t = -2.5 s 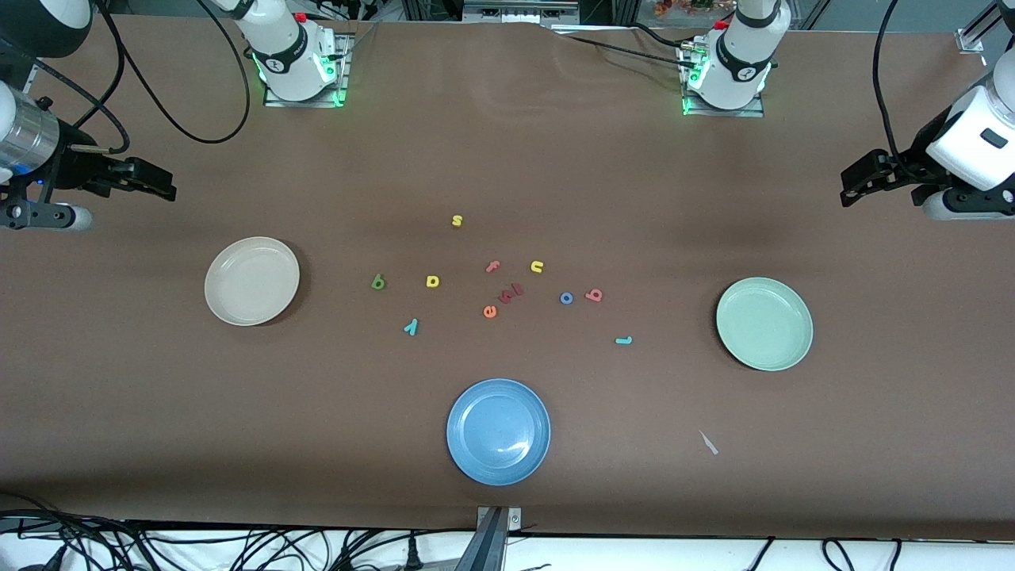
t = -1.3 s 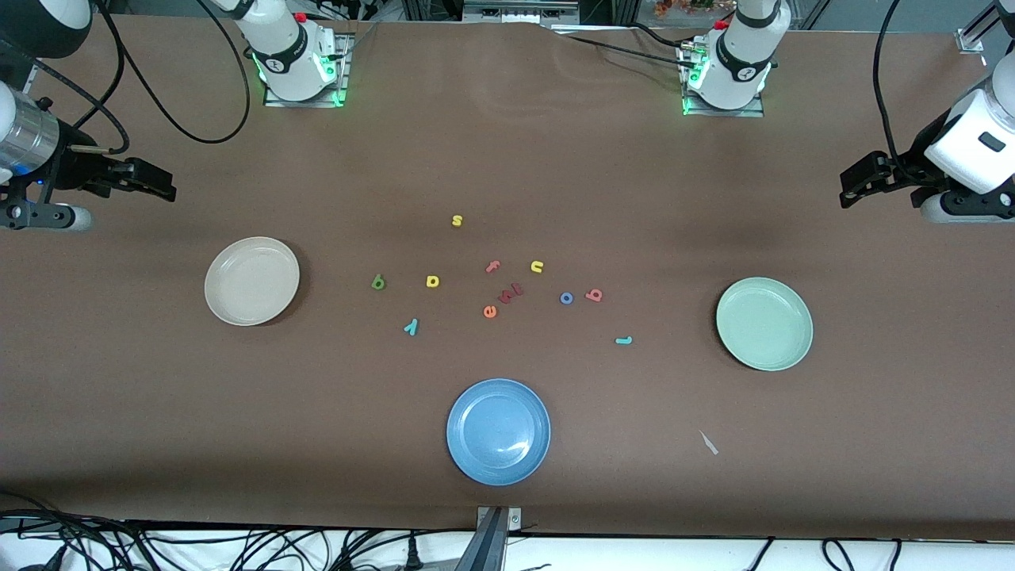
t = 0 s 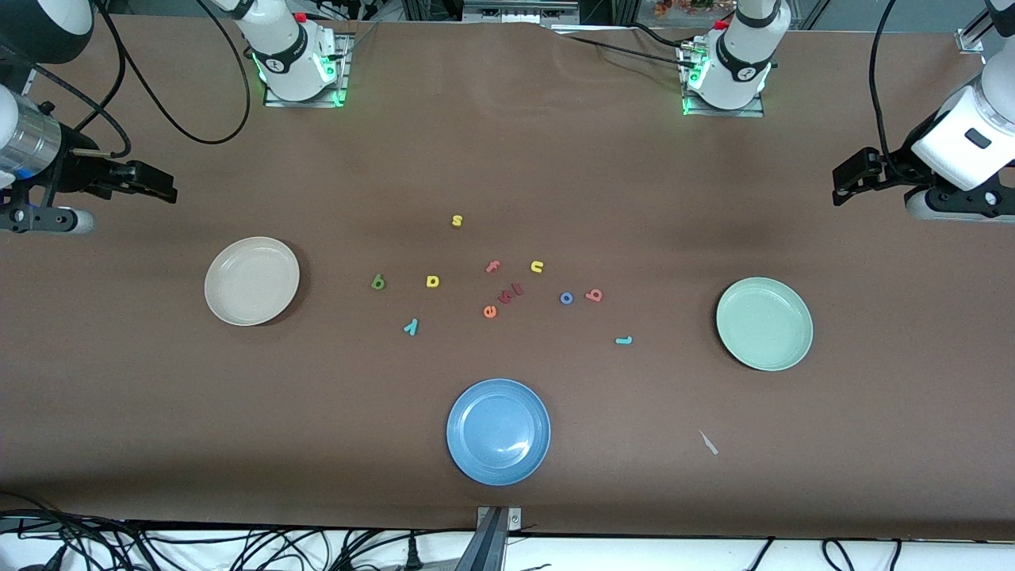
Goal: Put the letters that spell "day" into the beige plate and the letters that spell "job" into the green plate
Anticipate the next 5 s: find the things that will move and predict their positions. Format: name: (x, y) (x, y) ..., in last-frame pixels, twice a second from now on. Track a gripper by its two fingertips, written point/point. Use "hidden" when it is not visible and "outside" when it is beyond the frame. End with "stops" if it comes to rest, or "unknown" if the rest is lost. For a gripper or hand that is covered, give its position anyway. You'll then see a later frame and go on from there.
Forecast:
robot's left gripper: (836, 199)/(901, 202) (835, 199)/(900, 202) (837, 198)/(901, 201) (836, 197)/(900, 200) (834, 197)/(898, 200) (833, 197)/(897, 200) (832, 197)/(897, 200) (832, 196)/(896, 200) (832, 196)/(896, 200) (825, 195)/(890, 200) (793, 195)/(856, 203)
robot's right gripper: (114, 194)/(172, 197) (114, 194)/(173, 198) (114, 195)/(173, 198) (113, 200)/(171, 203) (111, 204)/(170, 207) (111, 205)/(170, 208) (112, 205)/(171, 208) (169, 236)/(222, 237) (274, 278)/(318, 287) (323, 284)/(362, 296) (353, 280)/(388, 297)

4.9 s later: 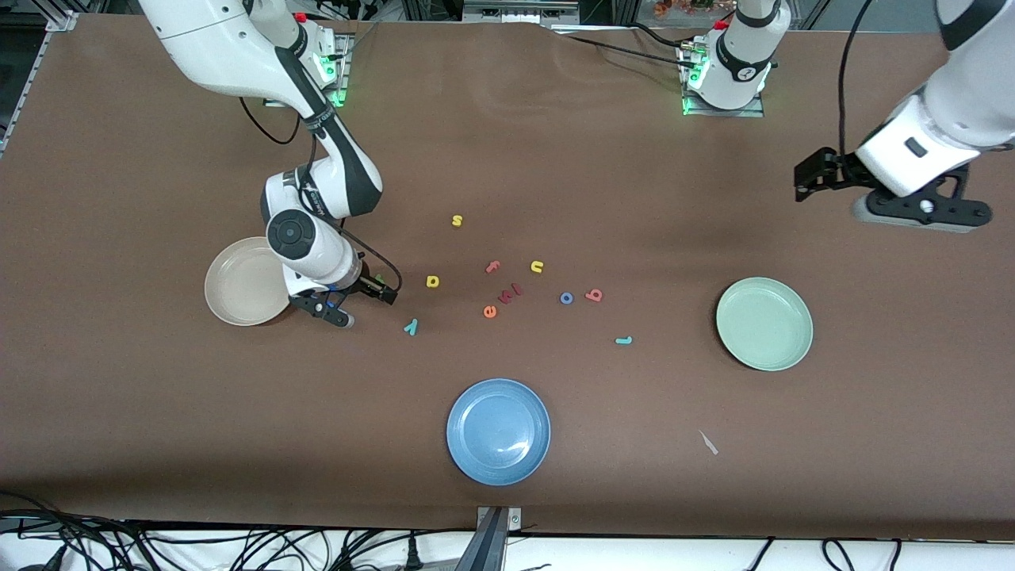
green letter d: (377, 282) (377, 282) (377, 282) (377, 282) hidden hidden hidden hidden (266, 278) stops
robot's left gripper: (800, 196)/(863, 203) (738, 198)/(796, 212) (686, 216)/(738, 234) (644, 242)/(691, 263) (628, 263)/(667, 293) (622, 282)/(651, 317) (619, 318)/(639, 356) (625, 338)/(634, 367) (622, 340)/(630, 367) stops
robot's right gripper: (351, 281)/(386, 298) (360, 277)/(392, 295) (364, 276)/(388, 290) (371, 281)/(383, 288) (368, 283)/(378, 289) (295, 282)/(307, 285) (253, 276)/(267, 277) (268, 274)/(309, 282) (341, 265)/(381, 277) (399, 272)/(438, 278) (412, 280)/(450, 283)

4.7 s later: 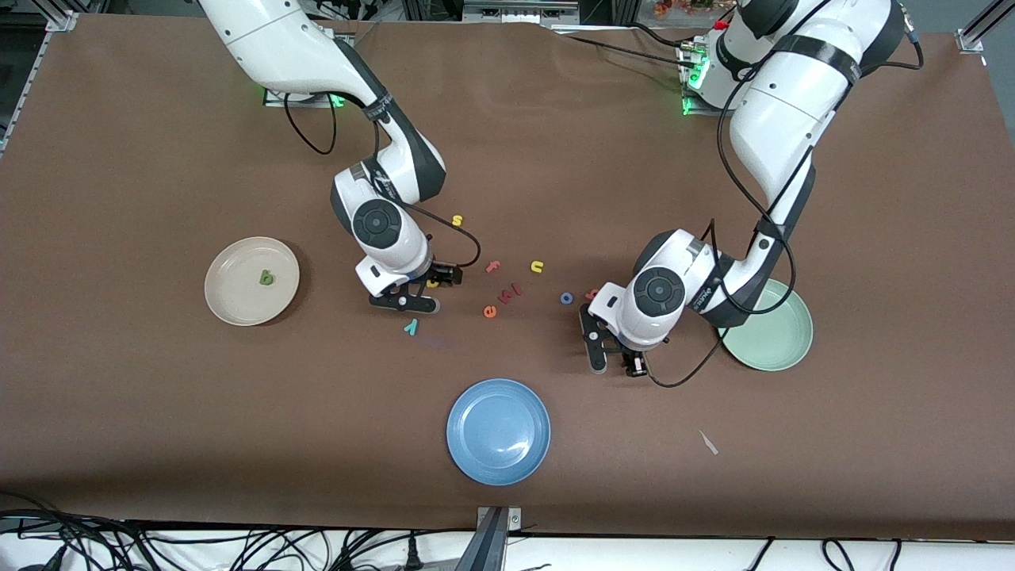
yellow letter a: (431, 281) hidden hidden hidden hidden hidden (265, 276) stops
robot's left gripper: (621, 339)/(627, 364) (618, 335)/(623, 358) (622, 346)/(622, 349) (629, 346)/(629, 349) (684, 342)/(685, 346) (749, 324)/(752, 327) (766, 317)/(768, 320) (771, 307)/(773, 309) (772, 299)/(782, 310) (748, 286)/(779, 317) (694, 278)/(732, 302)
robot's right gripper: (409, 276)/(449, 281) (418, 278)/(452, 281) (426, 281)/(446, 283) (430, 282)/(442, 283) (362, 290)/(375, 290) (279, 284)/(293, 284) (249, 273)/(269, 275) (281, 284)/(324, 287) (363, 297)/(402, 309) (387, 313)/(425, 327) (397, 318)/(427, 328)

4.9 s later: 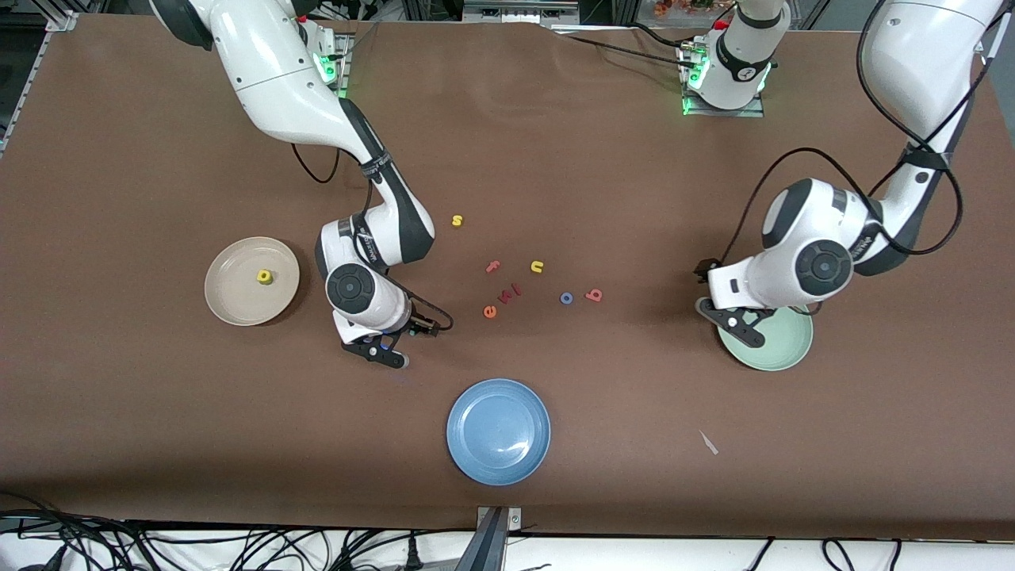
robot's left gripper: (702, 279)/(739, 304) (627, 266)/(670, 276) (597, 277)/(638, 269) (573, 300)/(604, 276) (585, 318)/(603, 284) (585, 313)/(596, 285) (586, 305)/(594, 286) (589, 303)/(593, 293) (630, 300)/(637, 291) (665, 307)/(675, 301) (733, 321)/(743, 316)
robot's right gripper: (397, 317)/(428, 328) (409, 323)/(415, 325) (405, 319)/(411, 321) (346, 306)/(352, 308) (265, 269)/(270, 270) (213, 257)/(230, 259) (224, 260)/(267, 269) (249, 255)/(294, 266) (252, 255)/(298, 264) (197, 242)/(246, 250) (143, 193)/(200, 197)

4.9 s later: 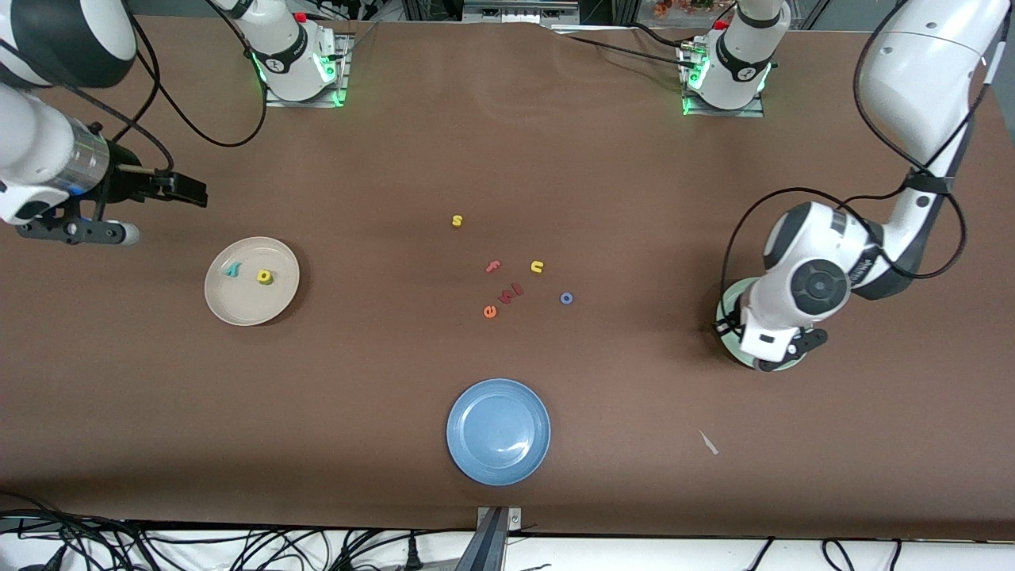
robot's left gripper: (727, 321)/(738, 316) (732, 315)/(743, 312) (749, 325)/(760, 322) (744, 331)/(769, 323) (709, 325)/(750, 313) (646, 313)/(682, 291) (584, 302)/(609, 283) (553, 295)/(575, 278) (557, 296)/(574, 282) stops
robot's right gripper: (146, 196)/(202, 201) (121, 183)/(180, 188) (113, 184)/(172, 190) (115, 192)/(174, 199) (113, 206)/(172, 213) (114, 207)/(173, 215) (116, 209)/(174, 217) stops

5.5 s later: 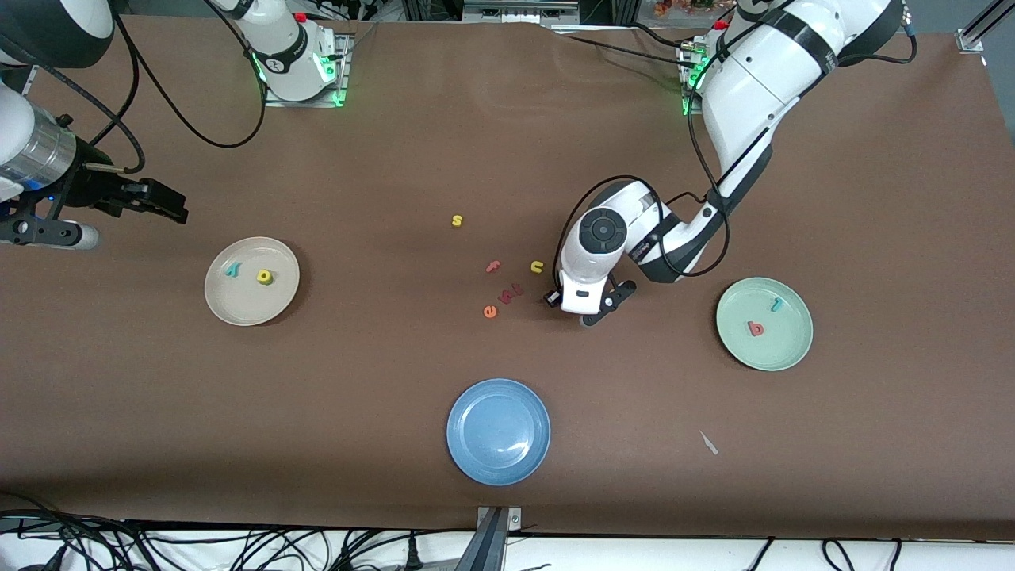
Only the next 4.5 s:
robot's left gripper: (562, 297)/(569, 291) (572, 299)/(580, 293) (625, 300)/(635, 295) (699, 309)/(710, 305) (730, 299)/(741, 296) (748, 290)/(759, 287) (743, 294)/(760, 289) (736, 310)/(780, 299) (772, 298)/(825, 294) (804, 290)/(865, 289)

